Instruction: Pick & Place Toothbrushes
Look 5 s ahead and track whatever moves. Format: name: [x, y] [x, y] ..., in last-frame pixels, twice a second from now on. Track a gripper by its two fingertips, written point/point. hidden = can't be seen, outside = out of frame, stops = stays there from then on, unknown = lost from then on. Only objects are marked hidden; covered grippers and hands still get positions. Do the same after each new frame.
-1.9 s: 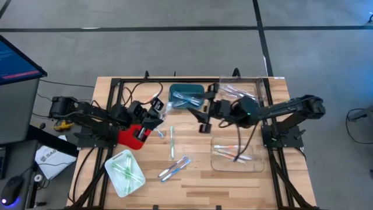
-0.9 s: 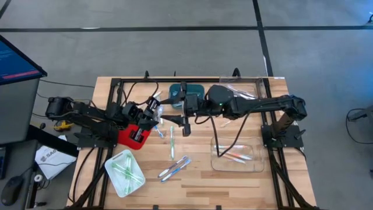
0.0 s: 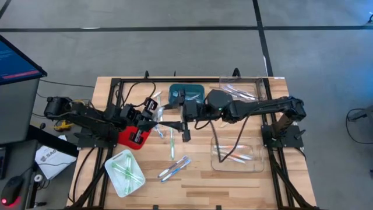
purple and white toothbrush: [160, 116] [162, 114] [166, 110] [173, 103] [180, 96] [213, 71] [224, 83] [232, 89] [237, 90] stops
robot's left gripper: [159, 121]/[158, 122] [162, 118]/[162, 119] [163, 119]/[162, 119] [163, 118]/[161, 122] [162, 119]/[159, 130] [161, 121]/[158, 131] [162, 125]/[158, 135] stops
robot's right gripper: [159, 124]/[158, 111] [156, 124]/[155, 112] [156, 122]/[156, 118] [159, 116]/[159, 115] [176, 98]/[177, 97] [217, 77]/[218, 77] [235, 88]/[235, 87] [242, 90]/[242, 90] [246, 91]/[246, 91] [247, 95]/[247, 94] [246, 97]/[246, 95]

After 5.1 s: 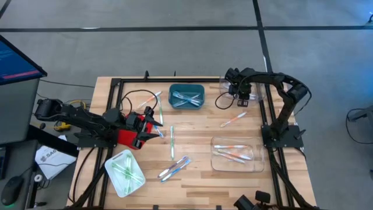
robot's right gripper: [246, 97]/[246, 95] [242, 91]/[244, 86] [239, 89]/[241, 83] [239, 88]/[239, 86] [240, 88]/[240, 88] [237, 90]/[237, 90] [234, 106]/[234, 106] [243, 107]/[243, 107] [243, 104]/[243, 104] [240, 111]/[240, 111] [237, 118]/[237, 114]

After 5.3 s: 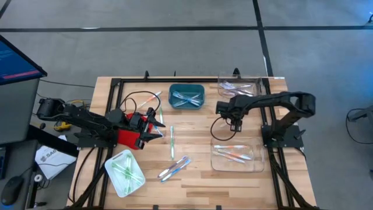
orange and white toothbrush: [234, 120] [234, 120] [234, 120] [235, 121] [233, 120] [234, 132] [236, 147] [235, 157] [232, 162] stops
robot's left gripper: [166, 127]/[163, 136] [166, 127]/[163, 136] [166, 127]/[163, 136] [166, 127]/[163, 136] [166, 127]/[163, 136] [166, 127]/[163, 136] [166, 128]/[162, 137] [165, 129]/[162, 138] [162, 139]/[157, 147] [158, 144]/[152, 153] [158, 143]/[152, 152]
robot's right gripper: [237, 120]/[237, 114] [235, 122]/[236, 114] [235, 123]/[236, 116] [236, 124]/[236, 123] [234, 123]/[234, 123] [231, 111]/[231, 111] [232, 129]/[232, 129] [236, 158]/[236, 158] [233, 164]/[233, 164] [237, 166]/[237, 166] [237, 165]/[238, 162]

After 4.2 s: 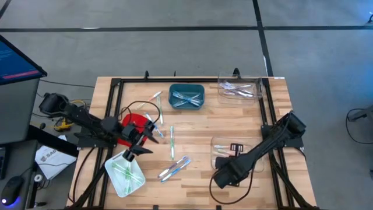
robot's left gripper: [159, 143]/[154, 152] [158, 144]/[152, 153] [158, 143]/[153, 152] [158, 143]/[153, 152] [157, 143]/[152, 152] [147, 144]/[139, 151] [145, 137]/[140, 144] [161, 139]/[159, 145] [165, 138]/[164, 145] [165, 129]/[165, 135] [162, 121]/[164, 126]
robot's right gripper: [233, 163]/[233, 163] [238, 166]/[238, 166] [237, 166]/[238, 161] [241, 162]/[243, 153] [217, 145]/[221, 136] [169, 131]/[171, 121] [154, 119]/[156, 110] [159, 130]/[159, 121] [169, 120]/[171, 112] [169, 122]/[171, 114] [170, 126]/[172, 118]

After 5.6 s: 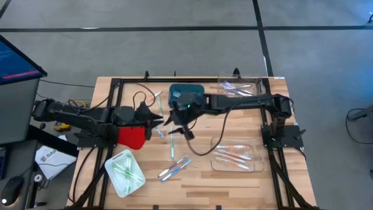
green and white toothbrush: [160, 110] [160, 110] [160, 110] [160, 110] [160, 110] [160, 110] [155, 112] [146, 124] [135, 142] [125, 161] [121, 166]
robot's left gripper: [164, 118]/[164, 121] [166, 109]/[167, 111] [156, 104]/[162, 105] [159, 107]/[165, 110] [156, 111]/[162, 114] [158, 114]/[159, 114] [158, 115]/[158, 115] [143, 133]/[143, 134] [131, 158]/[131, 158] [124, 166]/[124, 166] [121, 167]/[121, 167]
robot's right gripper: [168, 131]/[165, 123] [173, 121]/[168, 114] [194, 111]/[190, 104] [195, 116]/[191, 108] [195, 117]/[191, 110] [195, 117]/[191, 110] [195, 117]/[191, 110] [195, 118]/[191, 110] [196, 119]/[191, 111] [196, 123]/[191, 115] [199, 132]/[193, 123]

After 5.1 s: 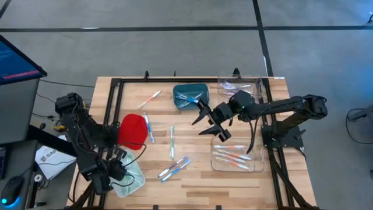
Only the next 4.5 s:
robot's left gripper: [121, 168]/[121, 168] [124, 168]/[124, 169] [120, 165]/[120, 165] [121, 167]/[121, 167] [120, 173]/[119, 173] [122, 173]/[122, 173] [125, 174]/[124, 175] [125, 170]/[124, 172] [125, 170]/[124, 175] [125, 170]/[124, 175]

